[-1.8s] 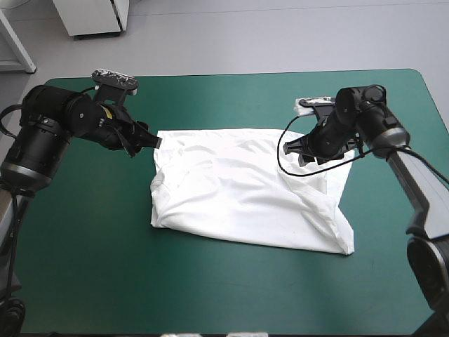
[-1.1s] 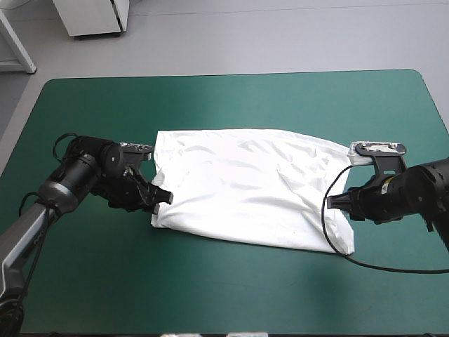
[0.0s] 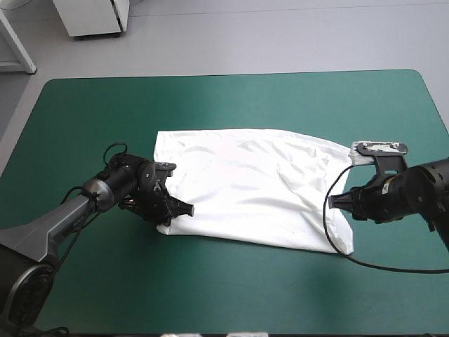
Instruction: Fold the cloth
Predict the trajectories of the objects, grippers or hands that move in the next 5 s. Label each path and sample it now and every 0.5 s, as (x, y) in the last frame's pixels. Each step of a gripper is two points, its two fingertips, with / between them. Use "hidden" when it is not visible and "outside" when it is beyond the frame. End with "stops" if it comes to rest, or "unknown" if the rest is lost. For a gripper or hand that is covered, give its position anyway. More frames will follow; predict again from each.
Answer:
white cloth: (253, 187) (253, 187) (253, 187) (253, 187) (252, 184) (252, 165) (254, 150) stops
left gripper: (168, 225)/(165, 225) (168, 225)/(165, 225) (168, 225)/(165, 225) (168, 225)/(165, 225) (168, 221)/(165, 220) (165, 180)/(162, 179) (172, 140)/(168, 139) (183, 129)/(179, 128) (189, 132)/(185, 131) (193, 124)/(178, 120) (201, 119)/(186, 116)
right gripper: (348, 213)/(366, 215) (337, 244)/(354, 246) (334, 254)/(350, 256) (338, 251)/(341, 252) (336, 231)/(340, 232) (339, 188)/(342, 188) (336, 148)/(340, 149) (331, 131)/(334, 132) (324, 135)/(328, 136) (320, 128)/(337, 129) (338, 129)/(355, 131)

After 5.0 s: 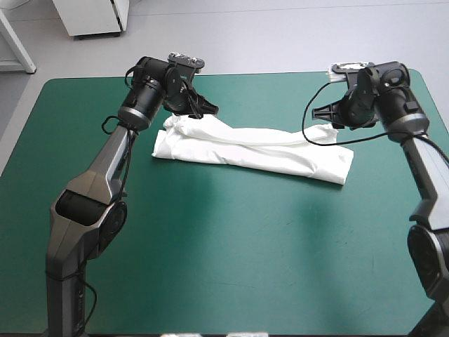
white cloth: (254, 147) (254, 147) (254, 147) (254, 147) (254, 147) (252, 147) (248, 141) (243, 132) (234, 131) (228, 131) (218, 132)
left gripper: (198, 117)/(182, 114) (233, 138)/(227, 136) (240, 156)/(236, 155) (241, 159)/(237, 158) (241, 159)/(237, 158) (241, 159)/(237, 158) (241, 159)/(237, 158) (241, 159)/(237, 158) (238, 160)/(235, 158) (198, 168)/(194, 167) (138, 211)/(135, 209)
right gripper: (333, 128)/(351, 130) (383, 140)/(402, 144) (376, 145)/(394, 149) (342, 156)/(367, 164) (331, 164)/(355, 172) (325, 165)/(337, 170) (318, 147)/(322, 149) (311, 116)/(313, 119) (290, 114)/(292, 118) (273, 111)/(275, 115) (237, 115)/(239, 118)

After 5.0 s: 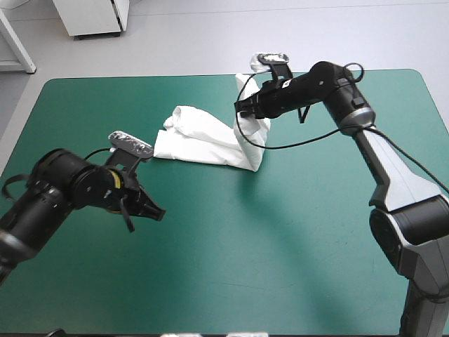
white cloth: (219, 132) (211, 136) (207, 138) (206, 138) (206, 138) (206, 138) (206, 138) (217, 139) (282, 148) (328, 153) (371, 158)
left gripper: (139, 210)/(135, 209) (131, 221)/(128, 219) (130, 225)/(127, 223) (132, 225)/(128, 224) (133, 225)/(130, 224) stops
right gripper: (240, 114)/(242, 117) (202, 124)/(205, 127) (189, 133)/(198, 135) (209, 137)/(222, 137) (240, 139)/(255, 138) (243, 147)/(257, 147) (242, 153)/(250, 152) (254, 154)/(258, 154) (322, 163)/(325, 163) (365, 166)/(371, 165) (403, 167)/(411, 165)

